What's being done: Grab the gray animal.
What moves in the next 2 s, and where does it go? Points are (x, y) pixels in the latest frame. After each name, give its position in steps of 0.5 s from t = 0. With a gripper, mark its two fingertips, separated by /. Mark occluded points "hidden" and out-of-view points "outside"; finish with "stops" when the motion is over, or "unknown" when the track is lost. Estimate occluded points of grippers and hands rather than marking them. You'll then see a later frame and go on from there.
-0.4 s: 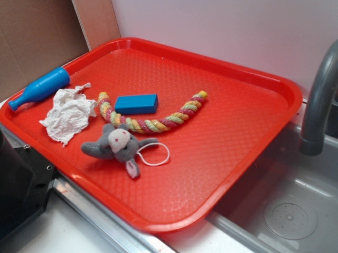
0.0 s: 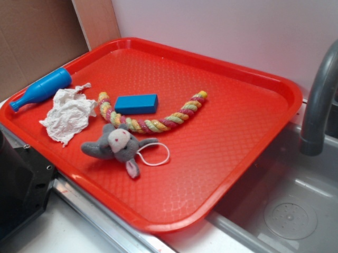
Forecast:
gray plush animal: (117, 147) (117, 147) (117, 147) (115, 145) (102, 139)
multicolored twisted rope: (150, 123) (150, 123) (150, 123) (149, 122) (142, 119)
black robot gripper: outside (73, 128)/(76, 91) (102, 162)/(106, 124) (111, 169)/(114, 133) (107, 165)/(111, 132)

